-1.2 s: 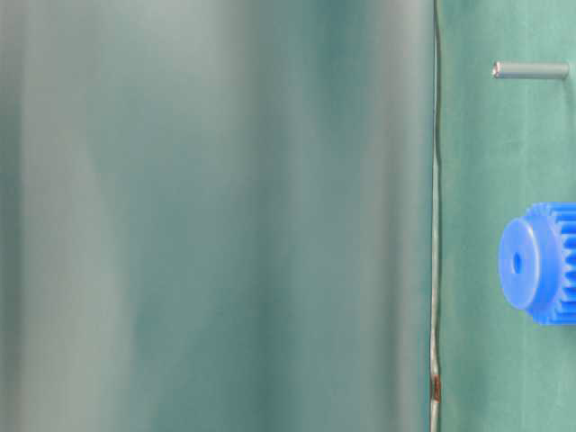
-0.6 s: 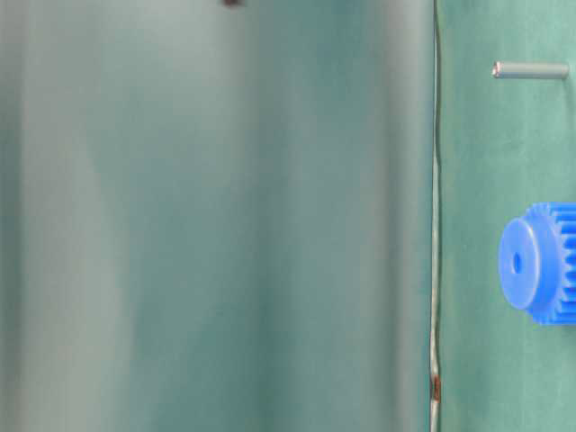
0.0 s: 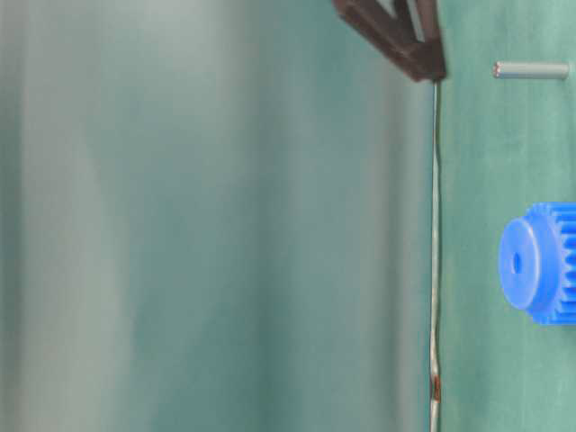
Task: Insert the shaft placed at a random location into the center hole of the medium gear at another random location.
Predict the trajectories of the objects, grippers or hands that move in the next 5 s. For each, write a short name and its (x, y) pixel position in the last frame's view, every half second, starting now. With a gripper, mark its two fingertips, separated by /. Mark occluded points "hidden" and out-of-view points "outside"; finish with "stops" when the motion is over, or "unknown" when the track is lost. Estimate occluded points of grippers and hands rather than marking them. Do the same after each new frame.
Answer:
metal shaft: (531, 70) (531, 70) (531, 70) (501, 72) (454, 99) (443, 158) (439, 211) (459, 246) (459, 261) (450, 266) (474, 267)
black robot gripper: (438, 79)/(419, 78) (483, 84)/(465, 82) (504, 88)/(491, 85) (468, 89)/(462, 88) (420, 116)/(415, 114) (407, 175)/(403, 173) (402, 228)/(398, 226) (421, 264)/(416, 262) (421, 281)/(417, 279) (412, 286)/(408, 284) (437, 288)/(432, 286)

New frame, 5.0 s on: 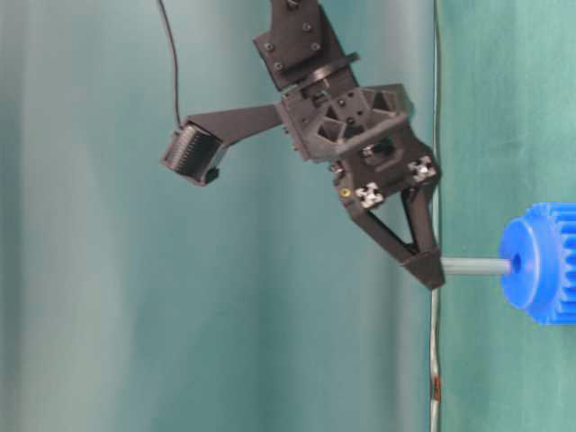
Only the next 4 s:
metal shaft: (472, 266) (482, 268) (472, 265) (484, 263) (514, 263) (532, 263) (543, 264) hidden (543, 264)
black robot gripper: (436, 287)/(431, 285) (445, 290)/(440, 288) (434, 287)/(430, 285) (446, 285)/(442, 283) (477, 282)/(473, 281) (496, 282)/(491, 280) (510, 285)/(502, 279) (501, 290)/(481, 271) (443, 276)/(425, 259)

